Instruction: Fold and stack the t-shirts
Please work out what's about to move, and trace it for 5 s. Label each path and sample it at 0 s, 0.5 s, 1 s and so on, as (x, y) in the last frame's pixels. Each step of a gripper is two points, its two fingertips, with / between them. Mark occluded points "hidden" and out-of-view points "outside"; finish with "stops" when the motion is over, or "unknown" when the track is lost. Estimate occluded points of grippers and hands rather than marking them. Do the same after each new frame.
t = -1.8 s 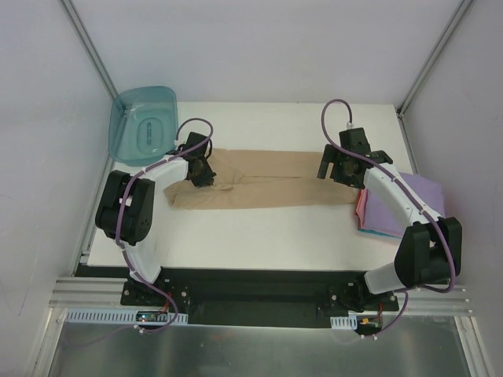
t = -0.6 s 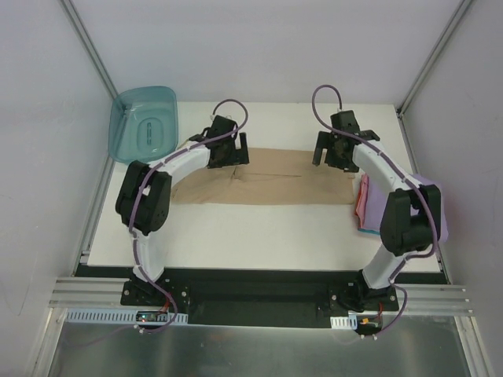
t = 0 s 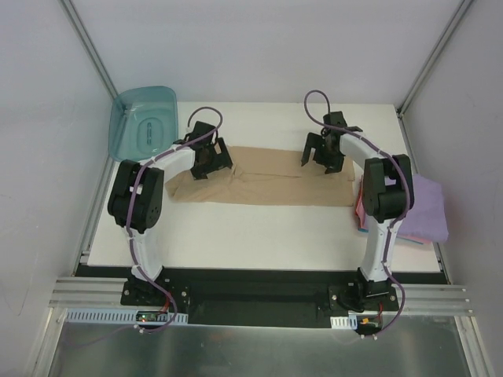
tan t-shirt: (263, 177) (263, 185) (264, 188) (265, 188) (265, 188) (265, 188) (265, 188) (264, 189) (263, 187) (263, 172) (263, 164)
robot's left gripper: (208, 176)/(230, 167) (236, 149)/(255, 137) (267, 137)/(282, 124) (266, 138)/(283, 126) (240, 165)/(263, 158) (224, 250)/(247, 246) (240, 254)/(241, 254) (238, 257)/(239, 257) (237, 255)/(238, 255) (241, 197)/(242, 197) (239, 177)/(240, 176)
robot's right gripper: (303, 166)/(325, 172) (273, 230)/(296, 231) (257, 243)/(279, 236) (283, 214)/(308, 214) (286, 228)/(311, 228) (291, 250)/(316, 250) (290, 258)/(312, 258) (290, 264)/(296, 264) (290, 260)/(290, 260) (287, 200)/(287, 200) (289, 174)/(289, 174)

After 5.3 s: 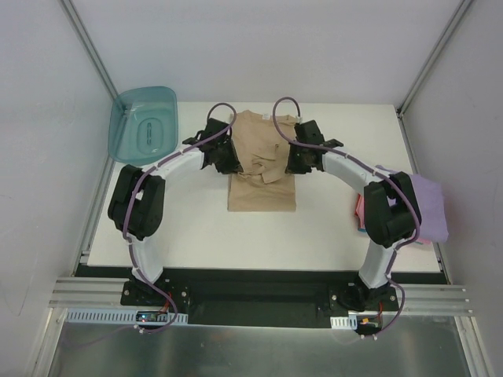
tan t-shirt: (263, 162) (263, 162) (263, 162) (263, 162) (262, 171) (260, 189) (259, 197) (260, 191) (260, 186) (257, 182) (257, 182)
robot's left gripper: (239, 171)/(242, 169) (217, 175)/(240, 166) (211, 212)/(233, 202) (230, 205)/(239, 200) (235, 205)/(236, 205) (231, 226)/(232, 225) (224, 214)/(225, 214) (223, 177)/(223, 176) (231, 162)/(232, 161) (214, 166)/(234, 154) (205, 193)/(227, 181)
robot's right gripper: (287, 171)/(288, 171) (280, 176)/(303, 177) (279, 206)/(303, 206) (290, 206)/(305, 210) (292, 210)/(292, 210) (290, 237)/(290, 237) (297, 219)/(297, 219) (299, 179)/(299, 179) (302, 164)/(302, 164) (291, 158)/(313, 163) (300, 159)/(322, 164)

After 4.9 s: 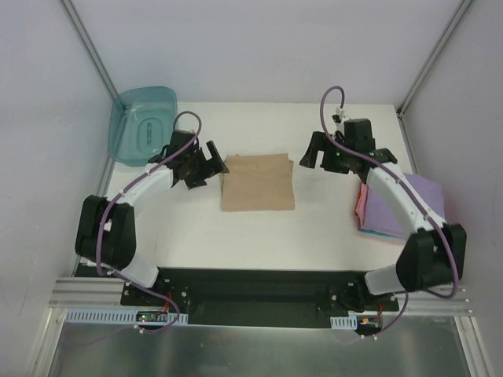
tan t-shirt: (257, 182) (257, 182) (254, 183) (250, 186) (297, 206) (342, 202) (367, 196) (381, 191) (398, 195) (406, 196) (410, 196)
robot's left gripper: (207, 182)/(229, 170) (196, 224)/(217, 213) (195, 232)/(215, 220) (195, 234)/(215, 221) (194, 231)/(214, 218) (194, 227)/(215, 215) (194, 222)/(215, 211) (194, 220)/(215, 209) (194, 222)/(215, 211) (194, 221)/(215, 211) (192, 216)/(213, 205)
robot's right gripper: (301, 163)/(324, 167) (282, 180)/(303, 184) (274, 183)/(292, 185) (271, 189)/(271, 189) (318, 199)/(319, 199) (360, 185)/(361, 185) (378, 180)/(379, 179) (399, 170)/(400, 170) (415, 181)/(424, 179) (414, 185)/(447, 183) (366, 179)/(395, 186)

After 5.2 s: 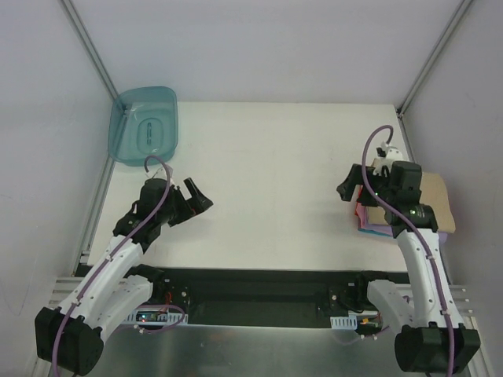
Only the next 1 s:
robot's left gripper: (190, 212)/(211, 202) (179, 213)/(202, 202) (175, 216)/(199, 204)
robot's right gripper: (339, 188)/(364, 191) (314, 203)/(337, 203) (312, 202)/(335, 202)

